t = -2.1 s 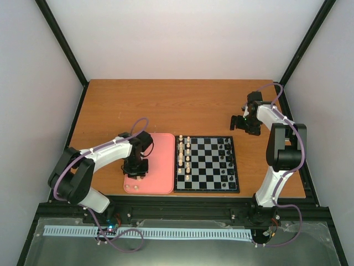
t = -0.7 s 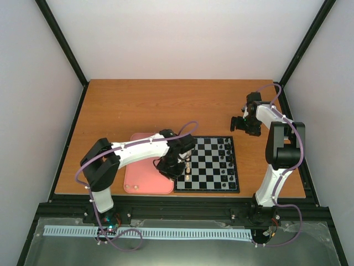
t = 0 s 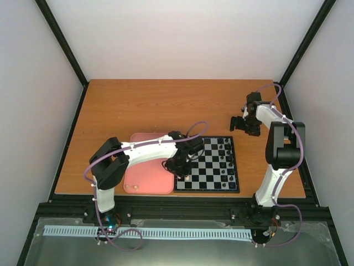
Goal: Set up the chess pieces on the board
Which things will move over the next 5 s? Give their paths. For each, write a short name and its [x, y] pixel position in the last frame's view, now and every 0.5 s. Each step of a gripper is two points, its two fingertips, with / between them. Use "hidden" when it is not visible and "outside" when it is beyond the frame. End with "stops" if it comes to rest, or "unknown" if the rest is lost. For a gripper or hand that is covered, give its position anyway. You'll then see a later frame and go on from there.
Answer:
robot's left gripper: [179, 175]/[181, 177] [180, 175]/[182, 176] [179, 175]/[183, 177] [179, 176]/[184, 178] [170, 169]/[182, 174] [126, 174]/[139, 173] [122, 186]/[131, 182] [127, 187]/[132, 185] [127, 188]/[133, 186] [129, 187]/[131, 187] [139, 166]/[140, 166]

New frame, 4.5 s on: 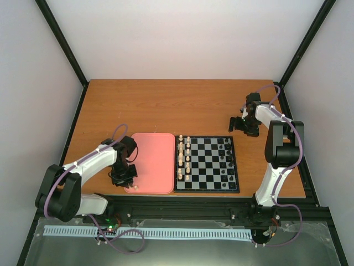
white chess pawn: [129, 186] hidden hidden hidden hidden [188, 185] stops
robot's left gripper: [129, 187]/[131, 187] [137, 165]/[138, 165] [173, 177]/[174, 178] [186, 183]/[187, 184] [190, 182]/[191, 183] [186, 185]/[187, 186] [187, 185]/[188, 186] [187, 184]/[190, 187] [189, 180]/[195, 184] [142, 170]/[154, 171] [128, 188]/[141, 187]

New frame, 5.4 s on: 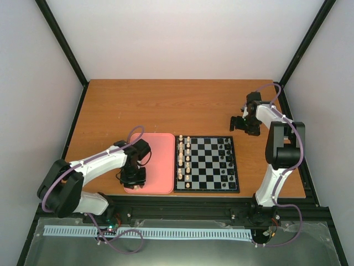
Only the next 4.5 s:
white chess rook: [136, 187] [137, 187] [152, 186] [168, 185] [179, 183] stops
robot's left gripper: [134, 188]/[142, 187] [137, 187]/[139, 187] [160, 176]/[163, 176] [173, 184]/[175, 185] [179, 182]/[181, 183] [179, 182]/[182, 184] [178, 182]/[183, 185] [179, 177]/[187, 181] [162, 150]/[183, 157] [103, 123]/[123, 114]
robot's right gripper: [230, 130]/[248, 134] [230, 130]/[248, 134] [231, 130]/[249, 134] [232, 129]/[250, 133] [232, 129]/[250, 133] [232, 129]/[250, 133] [232, 129]/[250, 133] [232, 129]/[250, 133] [233, 125]/[252, 129] [235, 118]/[254, 122]

